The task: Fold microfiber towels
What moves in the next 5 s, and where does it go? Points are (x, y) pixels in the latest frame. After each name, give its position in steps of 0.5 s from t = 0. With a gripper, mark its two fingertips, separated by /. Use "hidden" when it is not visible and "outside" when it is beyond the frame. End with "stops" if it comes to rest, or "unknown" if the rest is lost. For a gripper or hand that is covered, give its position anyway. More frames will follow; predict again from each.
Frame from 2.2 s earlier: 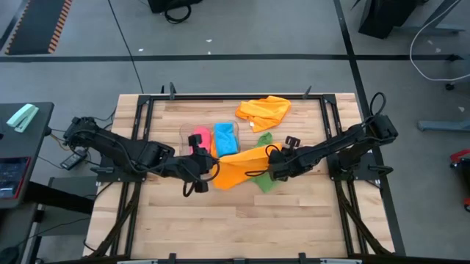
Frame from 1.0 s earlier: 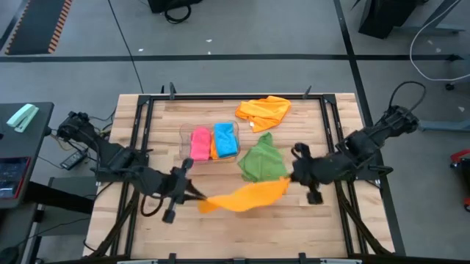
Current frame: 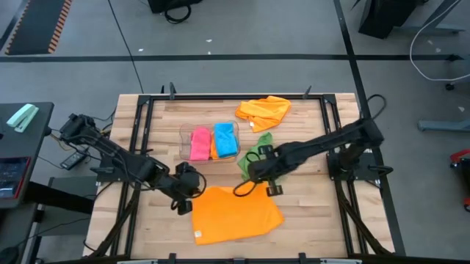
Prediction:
orange microfiber towel: (234, 213) (233, 207) (233, 202) (231, 201) (231, 201) (231, 201) (231, 201) (231, 201) (231, 201) (232, 201) (237, 199)
green microfiber towel: (264, 163) (264, 163) (264, 163) (267, 160) (272, 146) (273, 142) stops
robot's left gripper: (200, 192)/(200, 193) (193, 190)/(193, 191) (188, 191)/(188, 192) (180, 197)/(180, 198) (181, 197)/(182, 200) (181, 197)/(183, 202) (185, 208)/(182, 213) (188, 209)/(184, 212) (190, 208)/(190, 208) (200, 210)/(200, 210) (219, 199)/(219, 199)
robot's right gripper: (263, 174)/(263, 174) (254, 160)/(254, 159) (260, 154)/(259, 147) (267, 162)/(266, 154) (277, 136)/(277, 129) (260, 147)/(261, 139) (251, 183)/(250, 175) (249, 194)/(249, 185) (241, 213)/(240, 204) (240, 219)/(238, 210) (238, 225)/(236, 216)

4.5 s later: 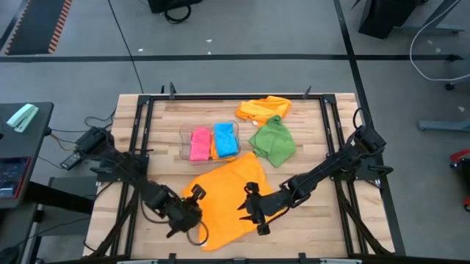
orange microfiber towel: (232, 201) (237, 199) (242, 197) (248, 194) (250, 192) stops
robot's left gripper: (200, 210)/(200, 210) (219, 199)/(219, 199) (234, 192)/(234, 192) (245, 180)/(245, 180) (260, 177)/(259, 177) (264, 170)/(264, 170) (263, 172)/(262, 175) (259, 166)/(257, 172) (263, 170)/(261, 176) (260, 165)/(258, 170) (254, 164)/(253, 167)
robot's right gripper: (240, 219)/(238, 210) (238, 225)/(236, 216) (254, 213)/(253, 204) (272, 197)/(272, 189) (278, 190)/(278, 184) (278, 190)/(278, 185) (273, 191)/(273, 186) stops

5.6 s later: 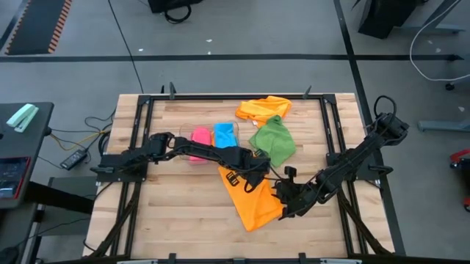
robot's left gripper: (253, 170)/(251, 171) (249, 169)/(246, 172) (254, 169)/(250, 170) (255, 163)/(253, 163) (249, 157)/(248, 157) (253, 153)/(252, 154) (255, 157)/(251, 160) (252, 158)/(249, 161) stops
robot's right gripper: (272, 194)/(272, 187) (271, 194)/(272, 188) (273, 198)/(273, 192) (276, 203)/(276, 197) (275, 203)/(276, 196) (275, 203)/(276, 196) (276, 204)/(278, 196) (271, 212)/(270, 204) (275, 213)/(274, 205) (275, 209)/(274, 203) (275, 205)/(274, 202)

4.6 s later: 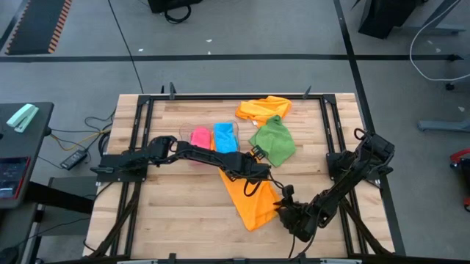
orange microfiber towel: (251, 191) (252, 191) (254, 192) (255, 193) (256, 194) (256, 194) (256, 194) (256, 194) (256, 195) (258, 201) (263, 213)
robot's left gripper: (249, 158)/(247, 160) (249, 159)/(247, 160) (249, 167)/(248, 168) (247, 176)/(246, 177) (246, 179)/(245, 180) (246, 182)/(245, 182) (246, 181)/(245, 182) (245, 184)/(244, 185) (241, 194)/(239, 195) (237, 201)/(235, 203) (237, 216)/(235, 218)
robot's right gripper: (275, 208)/(274, 203) (275, 205)/(274, 203) (280, 209)/(280, 208) (288, 214)/(287, 213) (288, 219)/(287, 214) (282, 225)/(280, 216) (284, 219)/(282, 211) (283, 216)/(282, 215) (281, 220)/(281, 220) (282, 218)/(282, 218) (283, 234)/(283, 234)

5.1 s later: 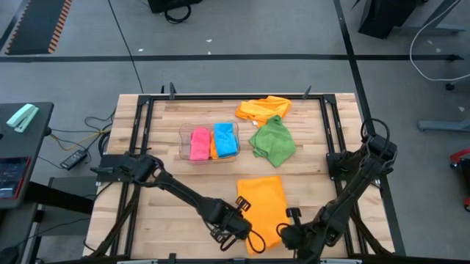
robot's left gripper: (238, 219)/(237, 221) (245, 221)/(244, 222) (243, 208)/(242, 209) (241, 207)/(241, 209) (241, 207)/(240, 209) (239, 211)/(238, 213) (246, 221)/(245, 223) (244, 226)/(244, 228) stops
robot's right gripper: (285, 239)/(285, 239) (288, 242)/(288, 242) (282, 235)/(282, 235) (283, 227)/(283, 227) (280, 214)/(280, 213) (279, 214)/(279, 214) (279, 214)/(279, 214) (278, 213)/(278, 213) (279, 206)/(279, 206) (280, 207)/(281, 201) (262, 222)/(261, 213)

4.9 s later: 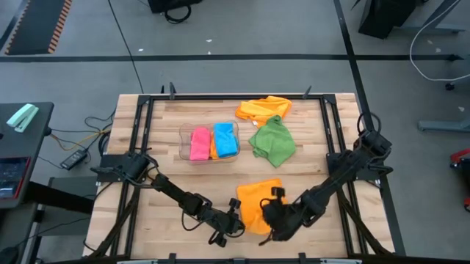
robot's left gripper: (244, 227)/(243, 228) (244, 227)/(244, 228) (244, 227)/(244, 228) (244, 227)/(244, 228) (244, 227)/(243, 228) (239, 227)/(239, 228) (246, 213)/(245, 215) (242, 210)/(241, 217) stops
robot's right gripper: (264, 217)/(264, 209) (268, 234)/(266, 226) (268, 243)/(265, 234) (254, 226)/(253, 218) (247, 220)/(246, 213) (249, 220)/(248, 212) (249, 221)/(248, 213) (256, 217)/(254, 209) (271, 208)/(271, 201) (276, 200)/(276, 192) (265, 226)/(263, 216)

